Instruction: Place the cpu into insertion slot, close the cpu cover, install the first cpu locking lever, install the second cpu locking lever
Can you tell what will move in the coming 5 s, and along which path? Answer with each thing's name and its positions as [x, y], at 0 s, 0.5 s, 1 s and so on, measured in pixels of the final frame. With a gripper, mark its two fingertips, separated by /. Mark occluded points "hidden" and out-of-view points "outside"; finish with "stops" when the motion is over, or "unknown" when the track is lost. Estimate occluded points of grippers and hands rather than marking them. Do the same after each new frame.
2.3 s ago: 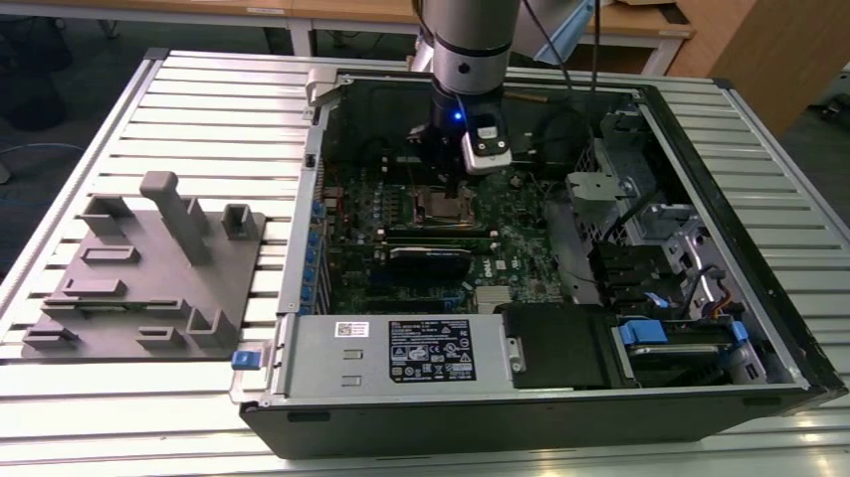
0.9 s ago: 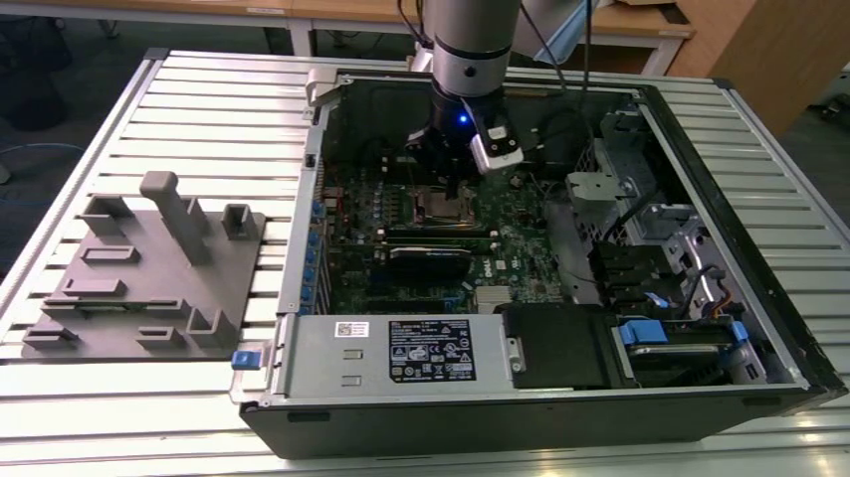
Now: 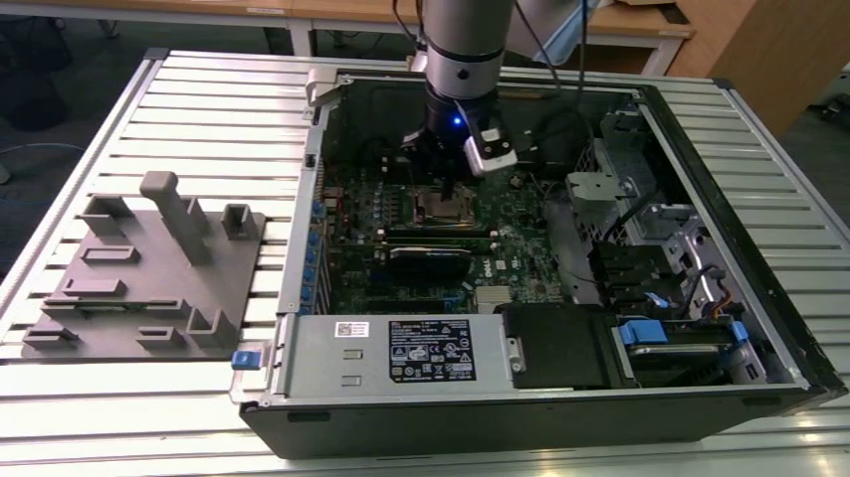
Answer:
gripper: [446, 198]/[446, 198] [438, 198]/[437, 198] [433, 198]/[433, 198] [430, 199]/[430, 199] [427, 201]/[426, 201] stops

